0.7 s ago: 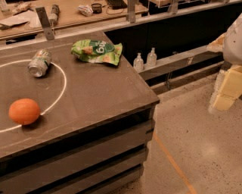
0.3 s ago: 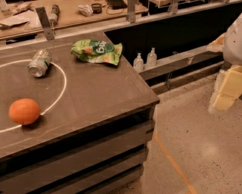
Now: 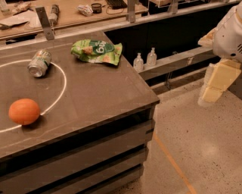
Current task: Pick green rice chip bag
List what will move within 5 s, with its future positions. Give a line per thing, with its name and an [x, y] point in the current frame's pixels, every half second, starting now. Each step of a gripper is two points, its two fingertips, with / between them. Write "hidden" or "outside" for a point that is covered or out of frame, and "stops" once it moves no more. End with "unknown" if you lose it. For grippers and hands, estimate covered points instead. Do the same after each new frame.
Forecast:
robot gripper: [204, 104]/[199, 42] [174, 89]/[173, 35] [138, 77]/[144, 30] [126, 75]/[134, 31] [119, 74]/[126, 32] [112, 70]/[118, 31] [107, 68]/[113, 31] [102, 67]/[108, 31] [100, 66]/[106, 32] [99, 66]/[105, 32] [98, 66]/[104, 33]

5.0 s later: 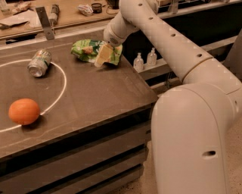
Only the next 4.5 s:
green rice chip bag: [97, 52] [97, 52] [97, 52] [96, 52] [95, 54] [93, 53] [89, 51] [85, 49] [83, 45] [83, 43]
robot gripper: [98, 66]/[104, 33] [97, 66]/[104, 34] [97, 67]/[103, 36] [97, 66]/[102, 39] [97, 64]/[100, 44] [96, 63]/[98, 46] [93, 58]/[94, 44] [90, 54]/[91, 41] [88, 51]/[89, 37] [88, 48]/[89, 34]

